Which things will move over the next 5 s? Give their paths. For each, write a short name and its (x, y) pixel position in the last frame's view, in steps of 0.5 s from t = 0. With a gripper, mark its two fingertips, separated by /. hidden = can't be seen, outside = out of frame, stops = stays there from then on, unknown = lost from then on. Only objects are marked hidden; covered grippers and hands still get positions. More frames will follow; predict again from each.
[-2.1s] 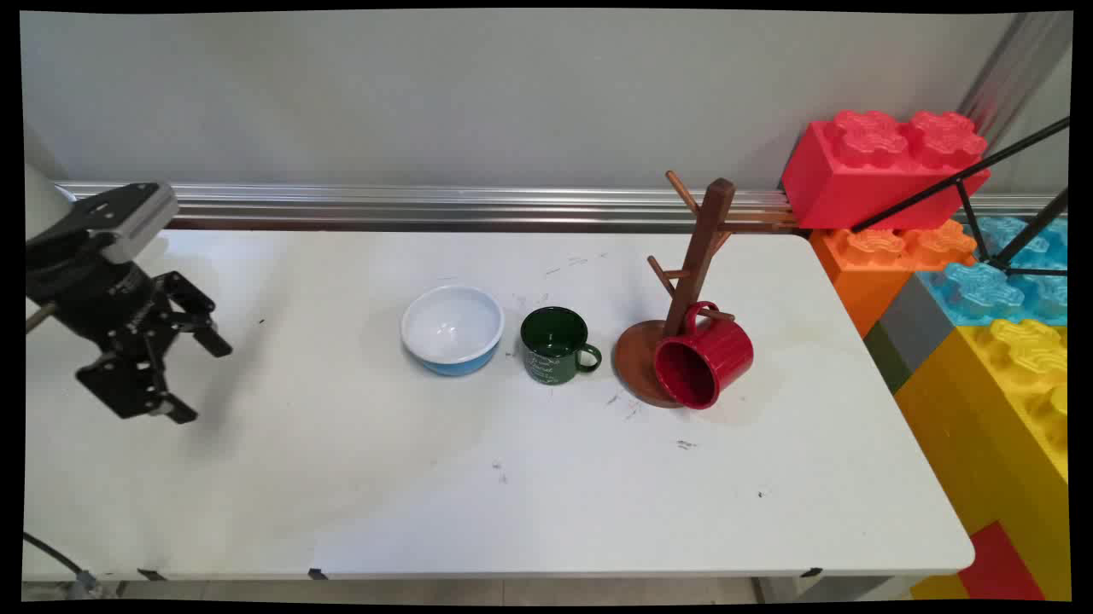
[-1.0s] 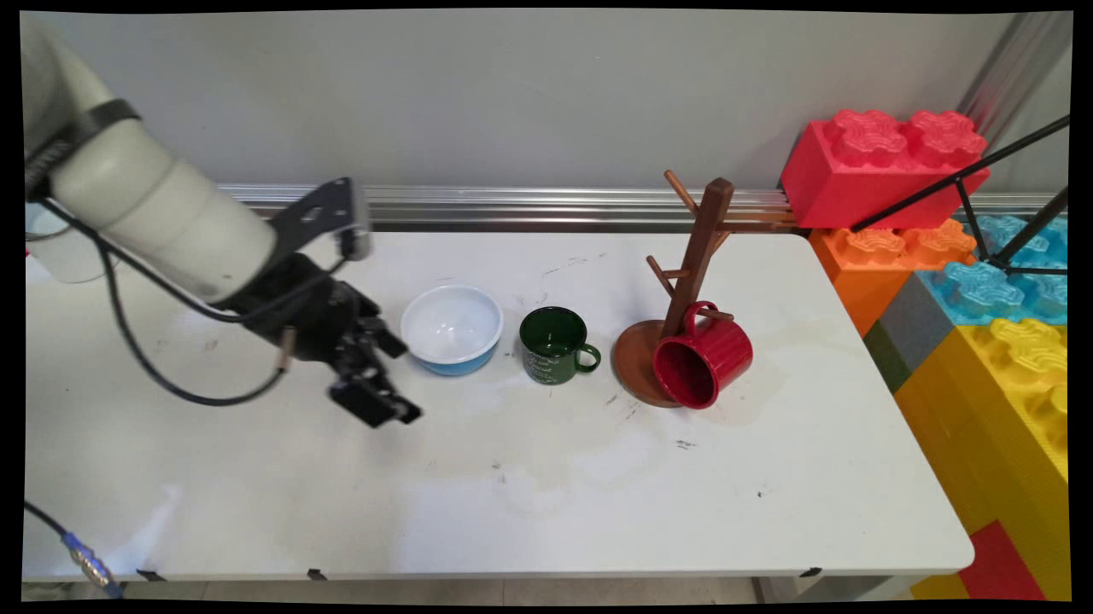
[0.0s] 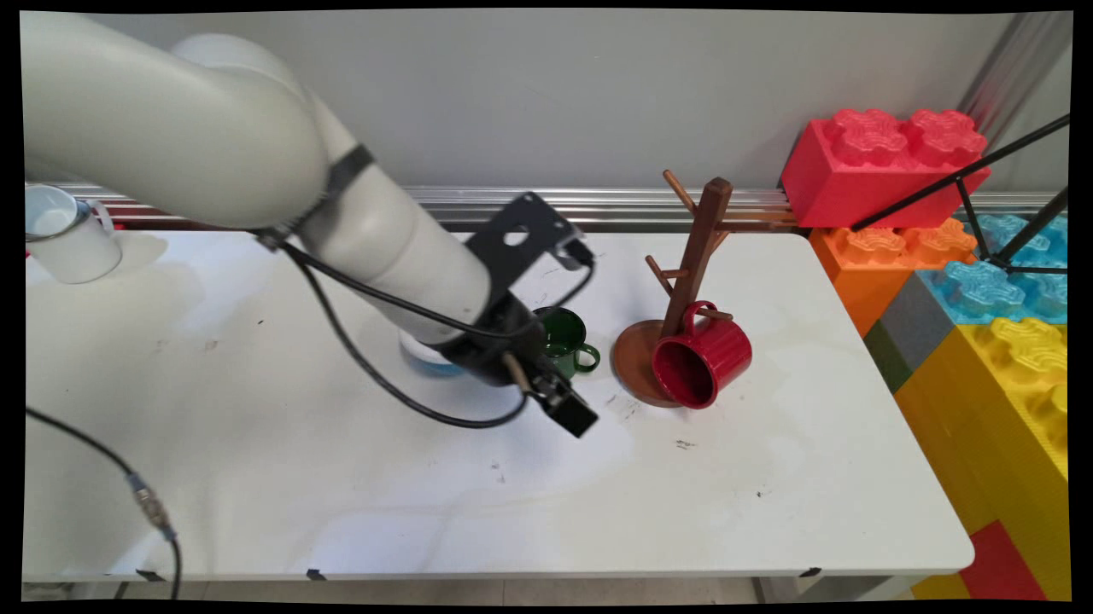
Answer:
black robot gripper: (591, 420)/(550, 360) (662, 424)/(611, 366) (706, 423)/(651, 365) (727, 424)/(674, 365) (736, 417)/(685, 359) (743, 407)/(694, 351) (751, 402)/(701, 347) (757, 395)/(709, 342) (766, 385)/(716, 335) (768, 376)/(719, 331) (761, 371)/(719, 334)

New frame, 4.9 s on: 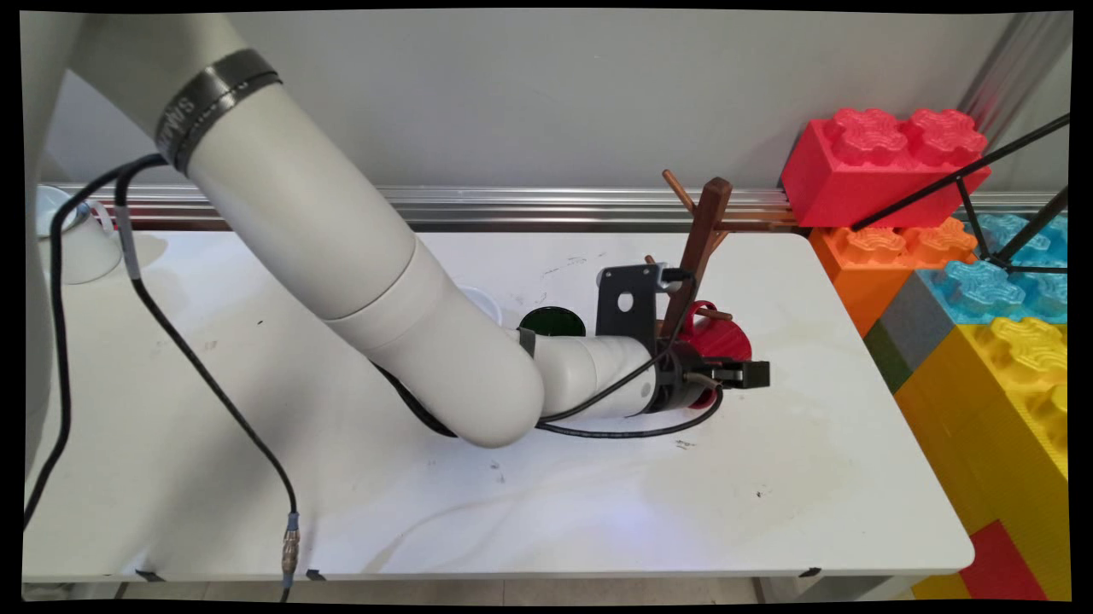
red mug: (704, 360) (703, 360) (701, 358) (711, 353) (727, 359) (750, 376) (750, 386) (718, 390) (709, 380) (692, 366) (675, 362)
black robot gripper: (763, 372)/(719, 333) (744, 368)/(719, 343) (740, 367)/(714, 341) (747, 362)/(723, 336) (758, 366)/(735, 340) (777, 386)/(752, 357) (777, 401)/(752, 370) (740, 414)/(722, 380) (728, 408)/(710, 373) (712, 393)/(696, 361) (698, 392)/(683, 358)

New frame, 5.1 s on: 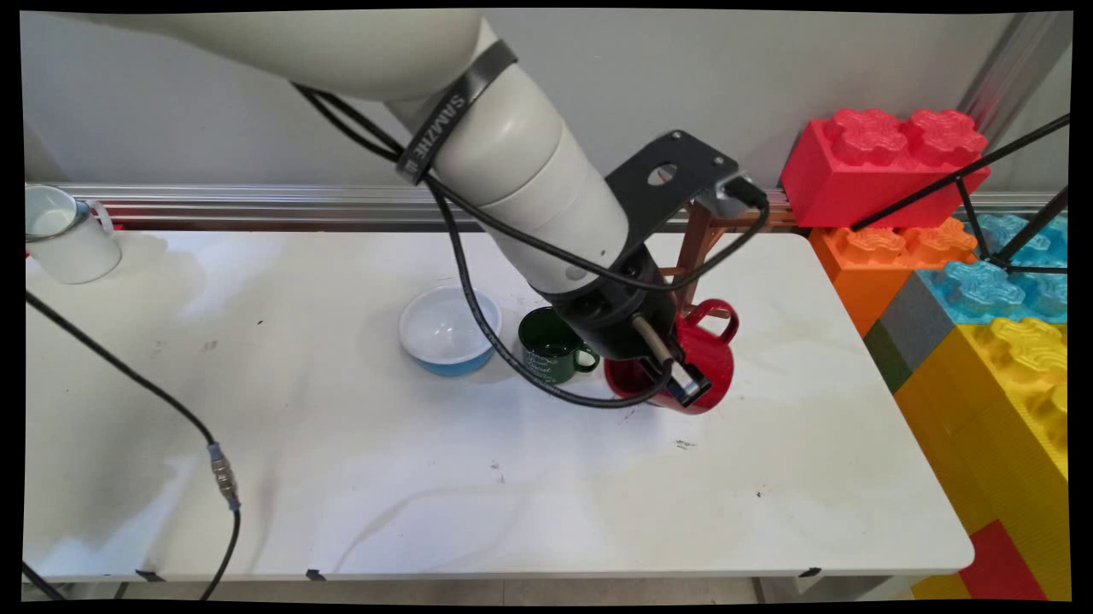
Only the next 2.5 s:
red mug: (673, 362) (618, 383) (562, 396) (539, 421) (526, 430) (522, 436)
black robot gripper: (697, 392)/(681, 358) (645, 419)/(630, 381) (593, 433)/(579, 396) (572, 456)/(561, 417) (558, 466)/(551, 425) (553, 472)/(549, 431)

